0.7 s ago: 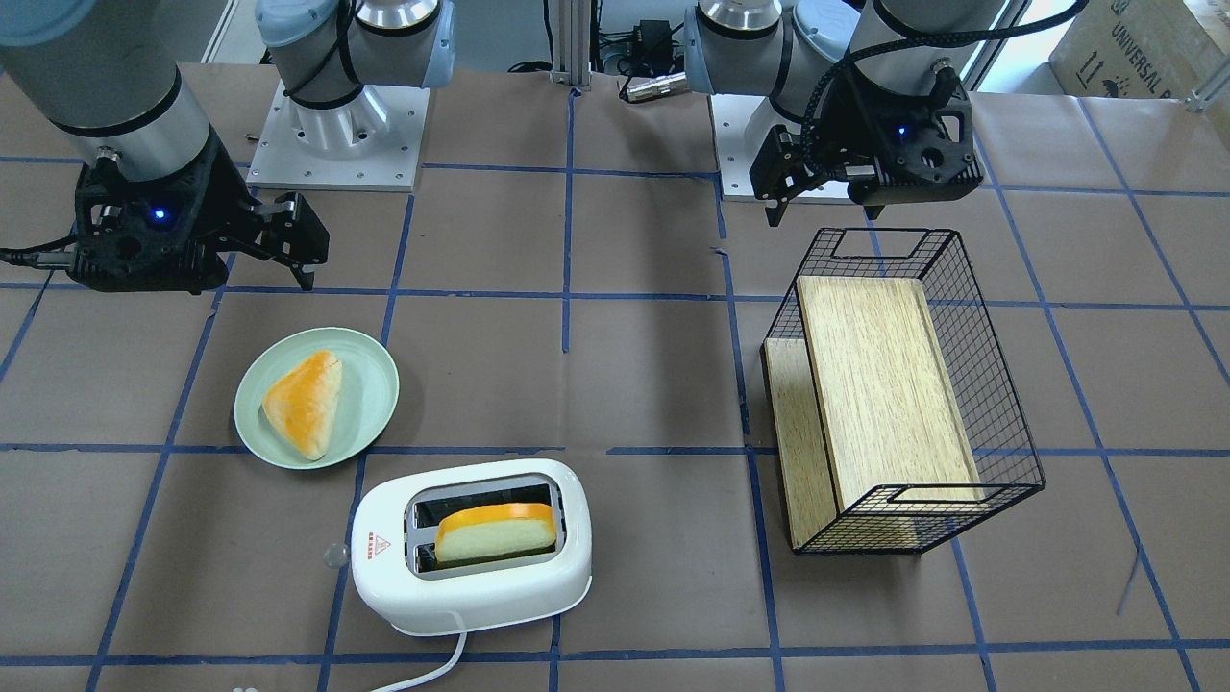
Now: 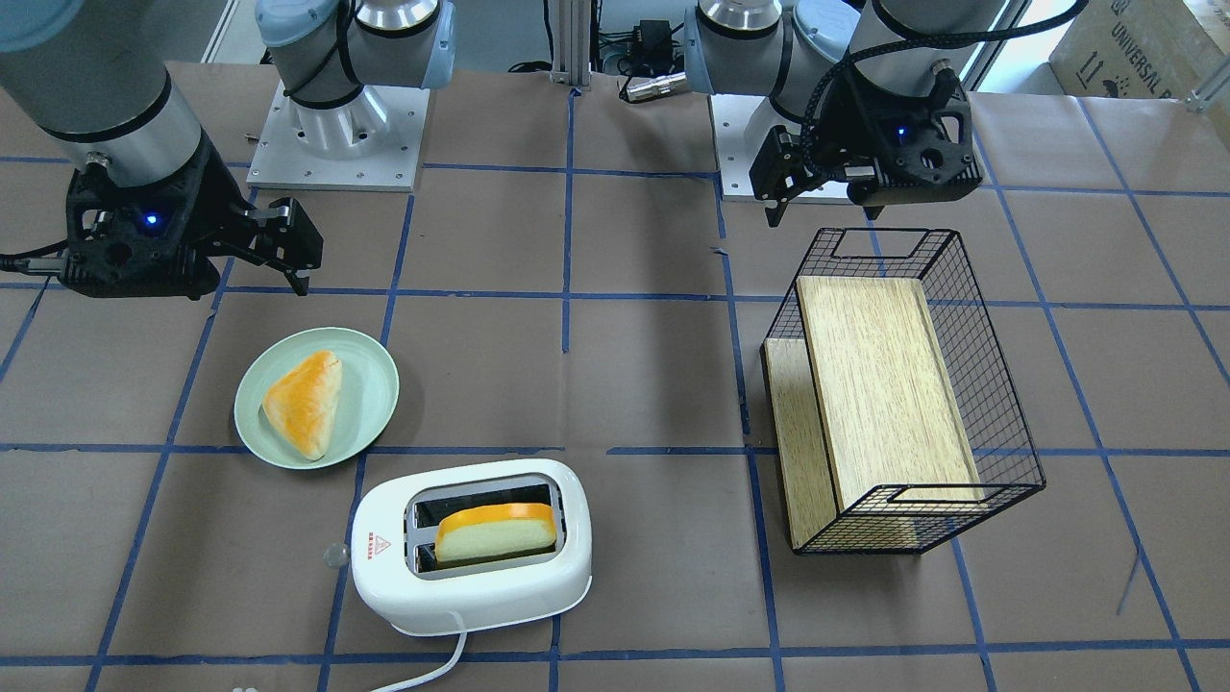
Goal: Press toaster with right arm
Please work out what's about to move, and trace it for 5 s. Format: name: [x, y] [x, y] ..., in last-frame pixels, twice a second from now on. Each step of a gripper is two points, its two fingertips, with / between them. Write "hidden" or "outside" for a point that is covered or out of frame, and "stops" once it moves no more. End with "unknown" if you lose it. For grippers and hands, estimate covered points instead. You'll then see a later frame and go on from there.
left gripper: [306, 294]/[300, 292] [247, 342]/[237, 347] [245, 397]/[236, 406] [282, 457]/[277, 469] [318, 515]/[316, 528] [327, 534]/[325, 548] [336, 554]/[334, 568] [341, 563]/[339, 576] stops

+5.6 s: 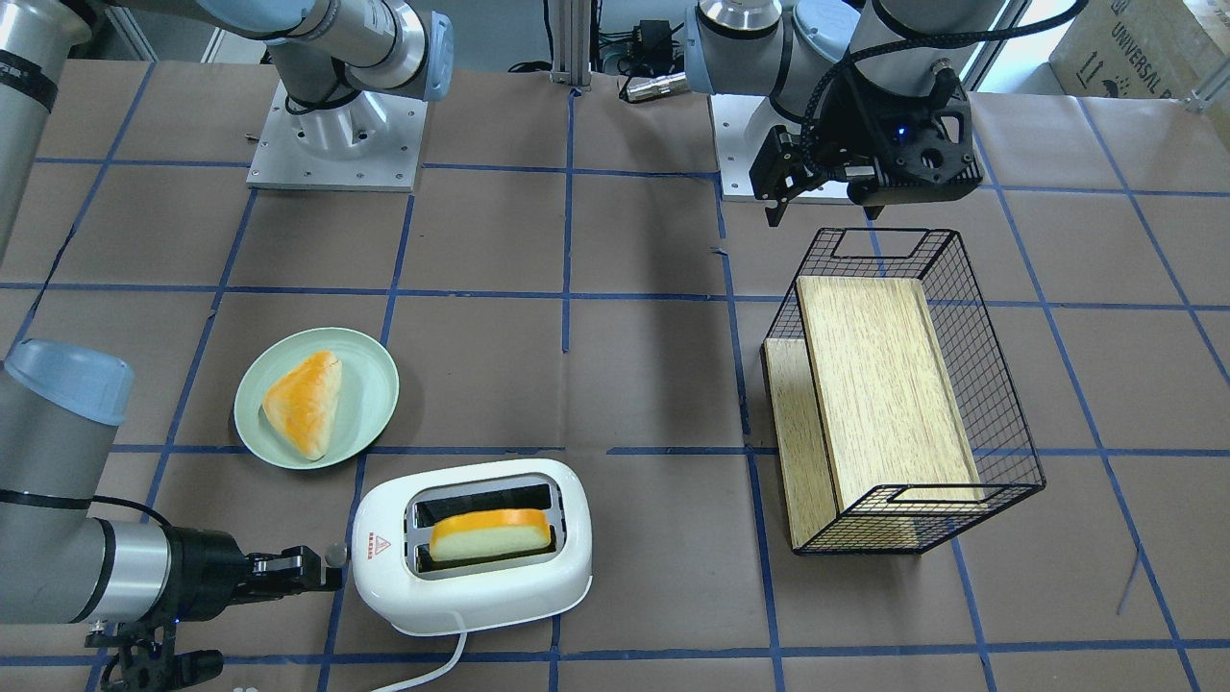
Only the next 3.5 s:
left gripper: [340, 573]/[338, 584] [316, 585]/[314, 598] [305, 476]/[301, 485] [296, 350]/[290, 354] [293, 262]/[273, 265] [301, 243]/[247, 252] [309, 224]/[221, 240] [315, 210]/[202, 231]

